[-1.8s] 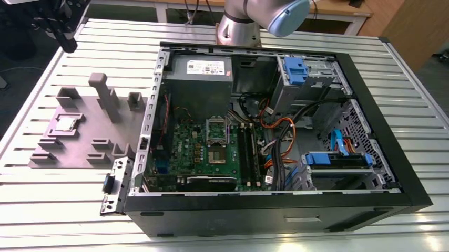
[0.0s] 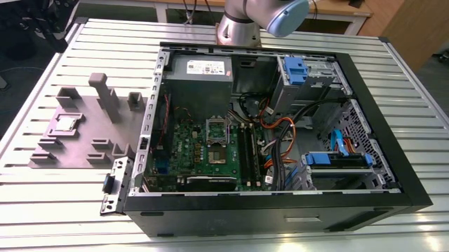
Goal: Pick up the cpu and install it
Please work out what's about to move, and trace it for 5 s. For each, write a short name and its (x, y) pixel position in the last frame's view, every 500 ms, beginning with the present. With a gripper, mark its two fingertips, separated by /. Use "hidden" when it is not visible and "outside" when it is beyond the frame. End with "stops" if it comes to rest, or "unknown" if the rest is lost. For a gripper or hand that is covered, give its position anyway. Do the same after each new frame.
gripper: (66, 54)/(65, 54) (62, 54)/(62, 54) (58, 54)/(58, 54) (55, 54)/(55, 54) (54, 54)/(53, 54) (54, 54)/(53, 54) (53, 54)/(52, 54) (52, 54)/(52, 54) stops

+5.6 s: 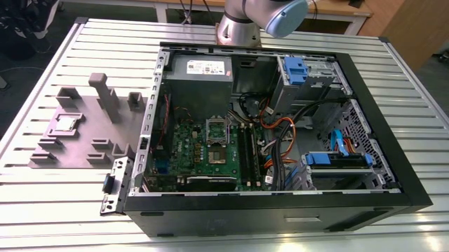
gripper: (48, 54)/(47, 54) (46, 54)/(46, 54) (46, 54)/(46, 54) (46, 54)/(46, 54) (42, 54)/(42, 54) (36, 56)/(36, 56) (31, 59)/(31, 59) (28, 60)/(27, 60) stops

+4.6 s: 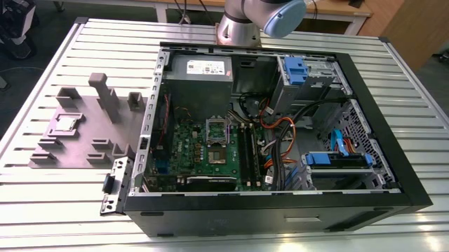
gripper: (28, 60)/(28, 60) (30, 60)/(26, 60) (37, 60)/(18, 59) (40, 60)/(14, 58) (40, 60)/(14, 58) (40, 60)/(14, 58) (40, 60)/(14, 59) (41, 62)/(15, 61) (42, 65)/(16, 64) (44, 70)/(18, 69) (44, 71)/(18, 70)

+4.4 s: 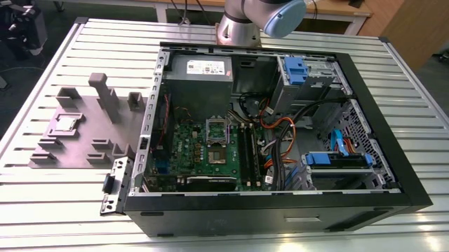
gripper: (43, 69)/(17, 68) (44, 71)/(18, 70) (44, 71)/(18, 70) (45, 72)/(19, 71) (46, 73)/(21, 73) (47, 74)/(21, 74) stops

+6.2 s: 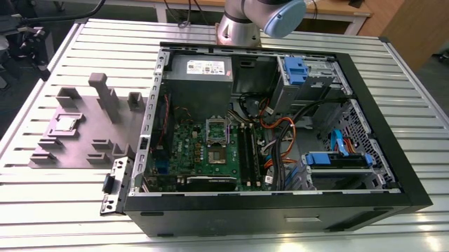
gripper: (50, 82)/(25, 81) (52, 85)/(27, 85) (52, 87)/(28, 86) (52, 87)/(28, 86) (53, 87)/(28, 87) (54, 90)/(30, 89) (56, 94)/(32, 93) stops

